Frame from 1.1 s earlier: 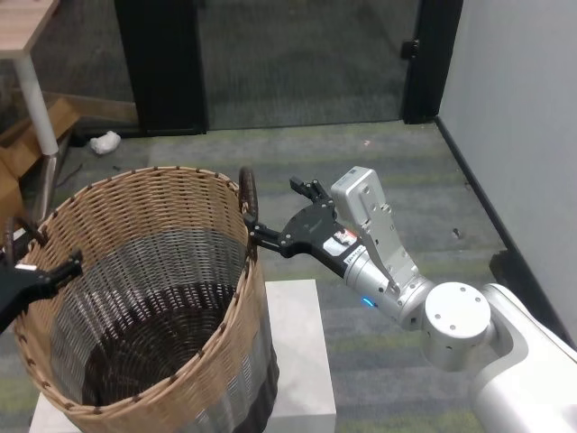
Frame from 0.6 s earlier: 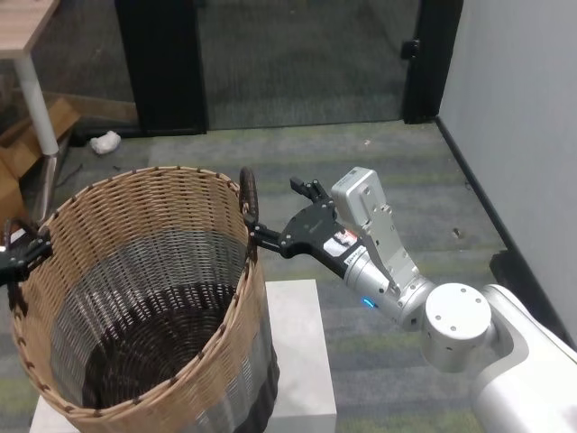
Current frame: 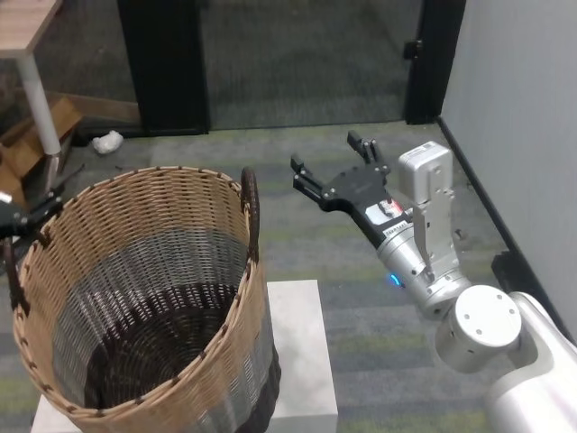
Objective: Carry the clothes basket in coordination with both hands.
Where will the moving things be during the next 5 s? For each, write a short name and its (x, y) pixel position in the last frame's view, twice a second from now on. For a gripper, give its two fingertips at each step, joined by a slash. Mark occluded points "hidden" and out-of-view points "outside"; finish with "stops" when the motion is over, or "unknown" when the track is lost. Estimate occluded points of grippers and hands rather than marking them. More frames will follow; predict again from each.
robot's left gripper: outside/(57, 167) (20, 94)/(80, 128) (32, 79)/(93, 115) (31, 82)/(91, 117) stops
robot's right gripper: (288, 160)/(339, 137) (308, 133)/(363, 113) (314, 123)/(369, 101) stops

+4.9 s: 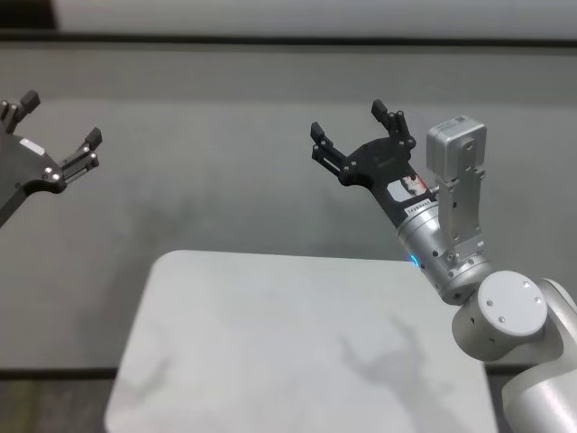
robot's left gripper: (30, 83)/(90, 119) (30, 84)/(90, 119) (30, 84)/(90, 119) (30, 84)/(90, 119) (30, 84)/(90, 119) (30, 84)/(90, 119) (30, 93)/(88, 127) (57, 116)/(108, 148) (89, 131)/(134, 162) (88, 142)/(133, 172) (88, 142)/(133, 172)
robot's right gripper: (313, 125)/(368, 103) (313, 125)/(368, 103) (313, 125)/(368, 103) (313, 125)/(368, 103) (313, 125)/(368, 103) (313, 125)/(368, 103) (311, 137)/(365, 117) (304, 166)/(354, 148) (302, 180)/(349, 162) stops

